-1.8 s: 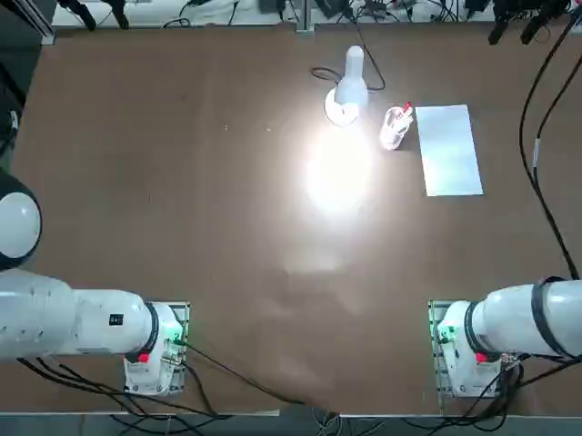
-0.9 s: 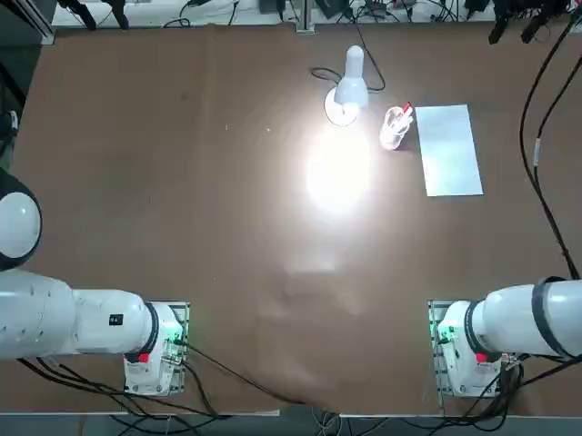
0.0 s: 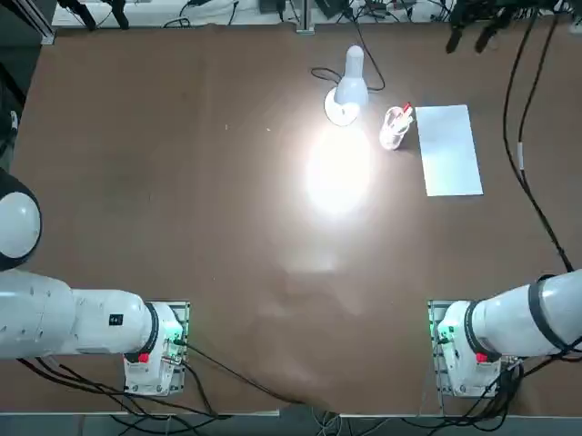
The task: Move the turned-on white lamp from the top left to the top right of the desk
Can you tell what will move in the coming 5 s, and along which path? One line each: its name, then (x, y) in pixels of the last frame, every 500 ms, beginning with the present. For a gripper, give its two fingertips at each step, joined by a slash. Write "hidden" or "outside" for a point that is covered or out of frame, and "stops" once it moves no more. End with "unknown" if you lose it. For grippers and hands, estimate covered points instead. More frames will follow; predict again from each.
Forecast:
white desk lamp: (348, 89) (348, 89) (348, 89) (348, 89) (348, 89) (348, 89) (348, 89) (357, 82) (390, 54) (424, 27) (468, 32)
right gripper: (449, 52)/(478, 52) (383, 47)/(413, 51) (355, 57)/(366, 50) (349, 61)/(366, 56) (346, 69)/(366, 65) (347, 69)/(364, 66) (348, 70)/(362, 67) (349, 70)/(361, 67) outside outside outside

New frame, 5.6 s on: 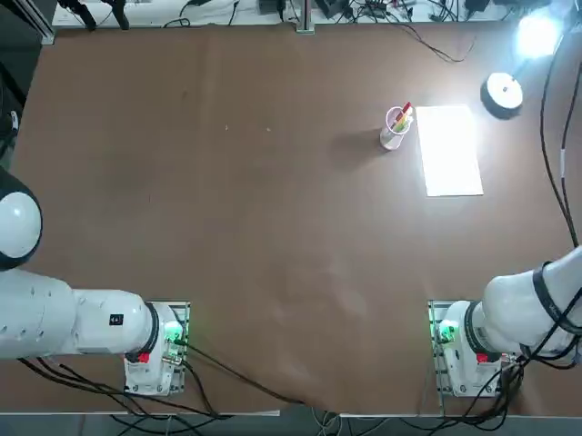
white desk lamp: (527, 51) (530, 49) (525, 43) (510, 52) (502, 58) (502, 58) (503, 57) (504, 60) (503, 62) (500, 63) (498, 65)
right gripper: (544, 11)/(555, 16) (546, 8)/(557, 14) (538, 3)/(549, 8) (524, 14)/(535, 20) (516, 21)/(527, 26) (516, 23)/(527, 28) (516, 25)/(527, 31) (517, 30)/(527, 35) (516, 33)/(527, 38) (512, 36)/(523, 41) (508, 38)/(522, 44)

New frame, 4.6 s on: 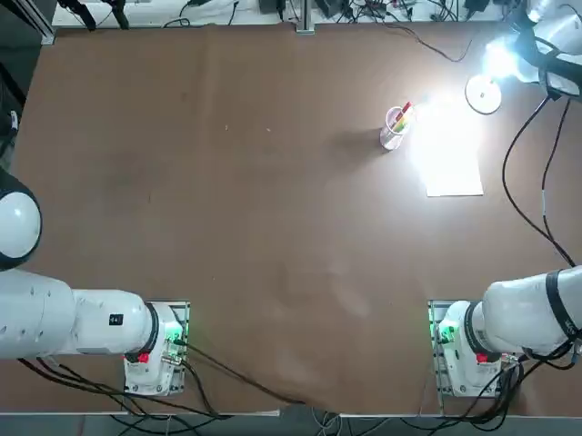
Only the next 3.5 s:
right gripper: (511, 36)/(522, 42) (507, 38)/(522, 45) (502, 36)/(527, 48) (505, 32)/(530, 44) outside (512, 49)/(547, 60) (489, 46)/(523, 53) (479, 37)/(511, 42)

